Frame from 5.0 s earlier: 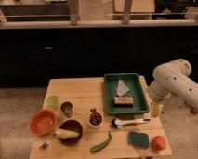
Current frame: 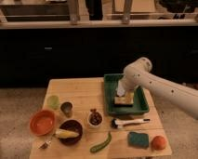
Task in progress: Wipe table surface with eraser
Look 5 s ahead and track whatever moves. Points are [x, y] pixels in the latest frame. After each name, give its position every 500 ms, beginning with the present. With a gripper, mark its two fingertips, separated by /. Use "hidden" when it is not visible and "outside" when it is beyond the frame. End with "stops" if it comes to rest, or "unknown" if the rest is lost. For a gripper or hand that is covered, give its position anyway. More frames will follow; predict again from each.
robot's right gripper: [127, 100]/[122, 81] [127, 98]/[123, 79] [128, 98]/[124, 80] [129, 98]/[125, 81] [129, 98]/[126, 81] [131, 99]/[127, 82] [131, 99]/[127, 83] [131, 99]/[126, 82] [129, 102]/[126, 85] [129, 105]/[126, 87] [127, 107]/[124, 90]

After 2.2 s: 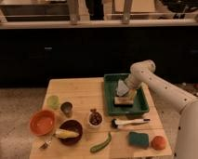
robot's right gripper: [129, 98]/[126, 82] [131, 99]/[128, 83] [130, 99]/[126, 82] [130, 100]/[126, 83] [129, 103]/[125, 86] [128, 105]/[125, 88] [127, 108]/[123, 91] [127, 108]/[124, 92] [126, 103]/[125, 95] [126, 97]/[126, 96] [127, 96]/[127, 94]

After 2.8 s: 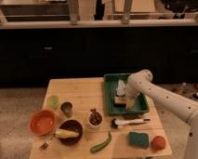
wooden-backed black eraser: [124, 101] [124, 101] [124, 100] [123, 99] [123, 99] [123, 98] [123, 97] [123, 97] [123, 96] stops
robot's right gripper: [127, 107]/[124, 90] [127, 108]/[123, 91] [127, 106]/[125, 94] [126, 99]/[126, 97] [127, 97]/[127, 94] [127, 95]/[127, 92] [128, 94]/[128, 91] [129, 92]/[129, 90] [128, 92]/[128, 90] [127, 92]/[127, 90] [126, 92]/[125, 90]

